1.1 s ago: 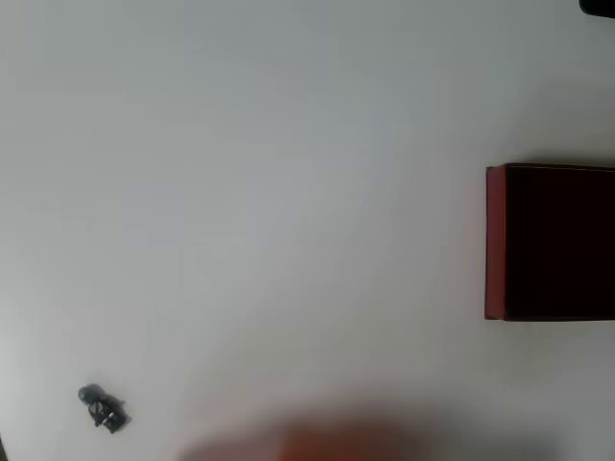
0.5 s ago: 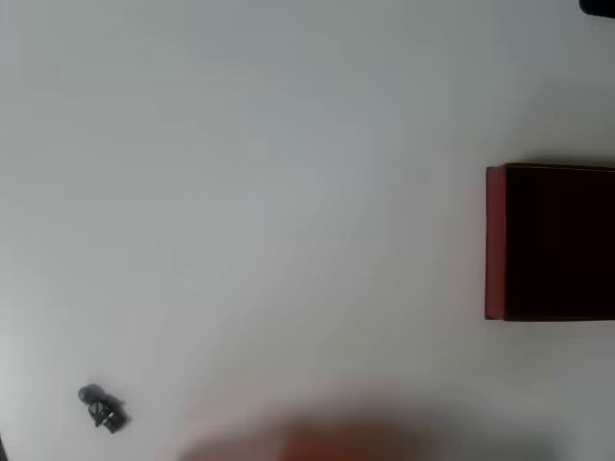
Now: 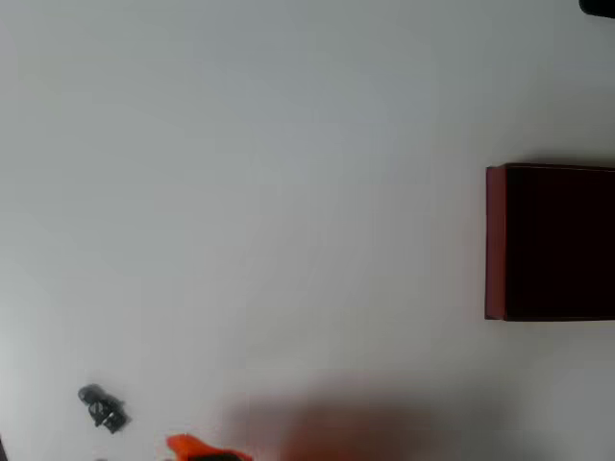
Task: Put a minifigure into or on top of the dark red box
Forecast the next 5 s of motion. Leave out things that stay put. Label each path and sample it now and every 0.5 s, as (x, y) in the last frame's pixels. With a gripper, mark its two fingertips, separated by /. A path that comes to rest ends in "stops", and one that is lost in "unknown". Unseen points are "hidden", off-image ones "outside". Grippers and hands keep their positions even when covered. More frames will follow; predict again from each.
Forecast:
gripper: outside/(172, 450) outside/(207, 437) (114, 459)/(158, 438) (91, 438)/(124, 408) (97, 440)/(127, 410) (90, 441)/(121, 412) (86, 440)/(117, 411) (92, 432)/(121, 405) (96, 433)/(122, 409) (104, 442)/(132, 420) (104, 445)/(129, 425)

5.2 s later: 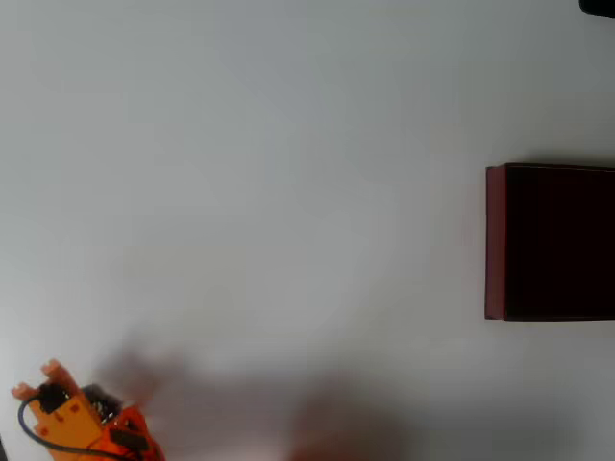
dark minifigure: (104, 408) (103, 406) (99, 411) (97, 401) (285, 356) hidden hidden (578, 255) stops
gripper: (99, 445)/(123, 424) (95, 437)/(109, 422) (96, 437)/(103, 430) (97, 429)/(104, 421) (296, 363)/(305, 356) (523, 271)/(535, 267) (586, 289)/(598, 287) (534, 262)/(554, 253) (278, 303)/(278, 303) (220, 366)/(220, 366) (226, 369)/(226, 369)

